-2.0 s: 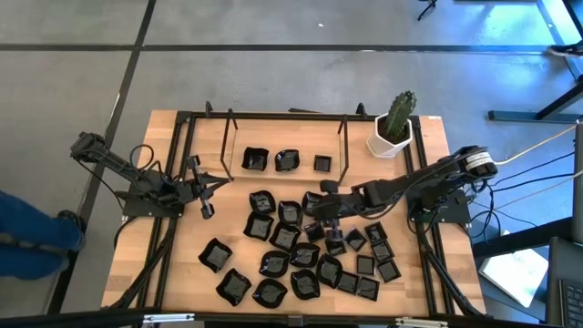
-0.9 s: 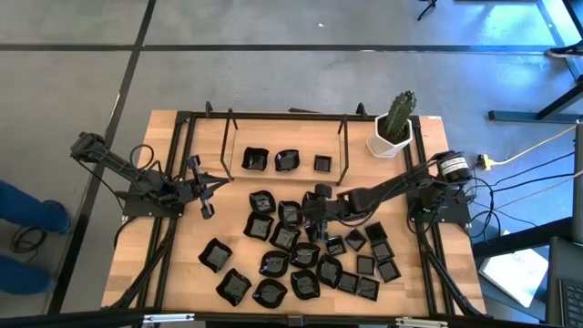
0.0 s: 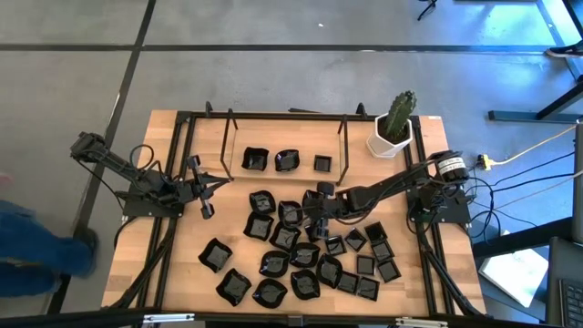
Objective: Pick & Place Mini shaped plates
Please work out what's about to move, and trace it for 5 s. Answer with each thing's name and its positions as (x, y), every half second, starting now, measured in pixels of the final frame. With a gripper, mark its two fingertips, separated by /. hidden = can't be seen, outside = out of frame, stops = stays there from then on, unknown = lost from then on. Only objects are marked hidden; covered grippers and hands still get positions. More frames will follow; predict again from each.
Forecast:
black leaf-shaped plate: (313, 202) (312, 201) (312, 202) (311, 204) (316, 207) (330, 205) (335, 210) (338, 212) stops
robot's right gripper: (308, 216)/(309, 208) (309, 213)/(309, 212) (310, 212)/(310, 212) (312, 215)/(312, 215) (306, 222)/(306, 222) (330, 215)/(330, 215) (335, 225)/(334, 223) (337, 232)/(336, 227) (316, 222)/(317, 219) (321, 220)/(322, 217) (338, 232)/(339, 232)

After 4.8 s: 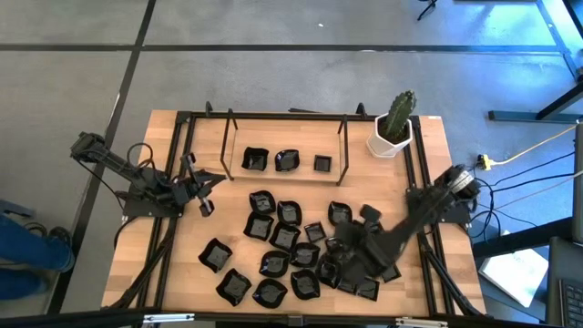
robot's right gripper: (343, 225)/(344, 224) (318, 235)/(318, 234) (316, 220)/(321, 216) (327, 221)/(333, 216) (328, 221)/(334, 215) (320, 220)/(325, 214) (320, 222)/(325, 217) (326, 221)/(332, 215) (332, 219)/(335, 214) stops

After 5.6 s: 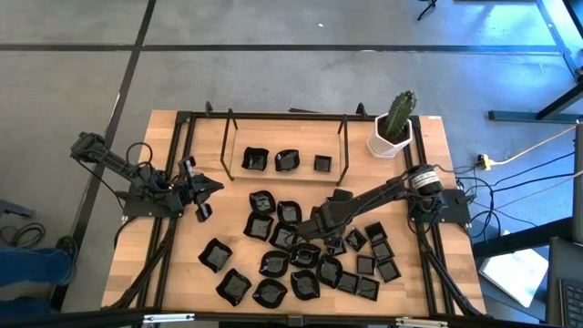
black leaf-shaped plate: (338, 209) (338, 209) (338, 209) (338, 209) (338, 209) (338, 208) (336, 205) (313, 186) (297, 150) (293, 134) (291, 134)
robot's left gripper: (223, 186)/(223, 187) (223, 187)/(223, 187) (224, 187)/(224, 187) (224, 187)/(224, 187) (224, 187)/(224, 187) (224, 187)/(224, 187) (224, 187)/(224, 188) (224, 187)/(224, 188) (225, 185)/(225, 185) (225, 181)/(225, 182) (225, 173)/(226, 174)
robot's right gripper: (338, 222)/(340, 215) (339, 223)/(340, 216) (340, 228)/(340, 221) (335, 233)/(334, 217) (338, 227)/(338, 212) (339, 219)/(339, 213) (343, 215)/(343, 214) (313, 199)/(313, 199) (306, 156)/(306, 156) (290, 142)/(290, 142) (291, 146)/(291, 146)

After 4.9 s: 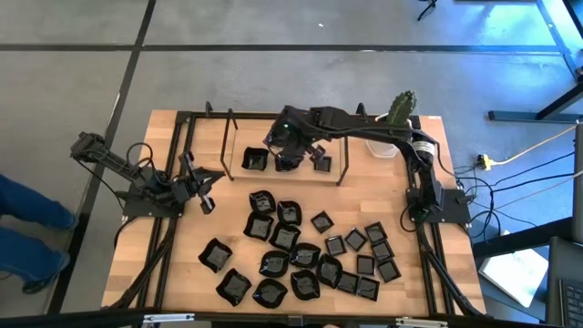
black leaf-shaped plate: (291, 133) (294, 140) (297, 147) (295, 163) (290, 185) (299, 195) (303, 190) (298, 175) (291, 160) stops
robot's left gripper: (225, 173)/(226, 174) (225, 178)/(225, 178) (226, 179)/(226, 179) (233, 197)/(233, 198) (242, 194)/(243, 204) (262, 193)/(263, 204) (277, 205)/(274, 215) (270, 200)/(268, 210) (256, 204)/(253, 214) (252, 212)/(250, 222) (252, 212)/(250, 222)
robot's right gripper: (290, 145)/(290, 145) (290, 152)/(290, 152) (298, 161)/(298, 161) (296, 174)/(296, 174) (296, 199)/(296, 199) (309, 207)/(309, 207) (315, 197)/(315, 197) (308, 186)/(308, 186) (302, 165)/(302, 165) stops

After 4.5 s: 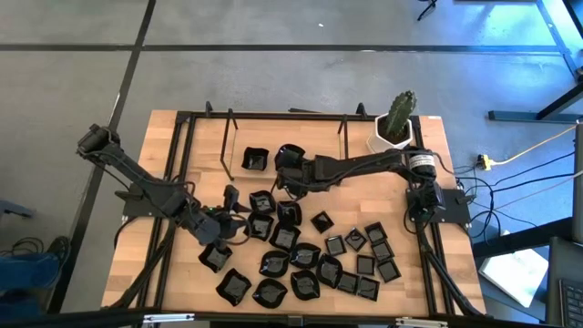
robot's left gripper: (252, 212)/(250, 222) (252, 212)/(250, 222) (252, 212)/(250, 222) (264, 219)/(262, 229) (267, 209)/(267, 212) (267, 193)/(267, 194) (266, 197)/(266, 197) (265, 199)/(265, 199) stops
robot's right gripper: (300, 161)/(300, 161) (303, 163)/(301, 162) (306, 156)/(304, 154) (299, 175)/(298, 174) (327, 207)/(327, 207) (333, 225)/(333, 224) (333, 226)/(333, 225) (336, 235)/(336, 234) (335, 236)/(335, 235) (332, 225)/(331, 223) (335, 232)/(334, 231)

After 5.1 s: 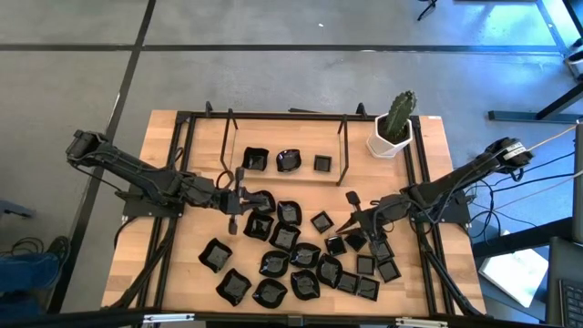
robot's left gripper: (267, 202)/(267, 203) (267, 203)/(267, 203) (271, 210)/(271, 210) (286, 224)/(286, 224) (297, 210)/(297, 210) (289, 204)/(289, 204) (284, 214)/(284, 214) (285, 214)/(285, 214) (291, 211)/(291, 211) (296, 210)/(296, 210) (287, 209)/(287, 210)
robot's right gripper: (336, 233)/(335, 232) (338, 237)/(337, 236) (337, 234)/(337, 233) (336, 233)/(335, 232) (335, 230)/(334, 228) (335, 230)/(335, 229) (333, 223)/(332, 221) (334, 223)/(334, 222) (335, 227)/(335, 226) (337, 233)/(336, 232) (326, 221)/(326, 220)

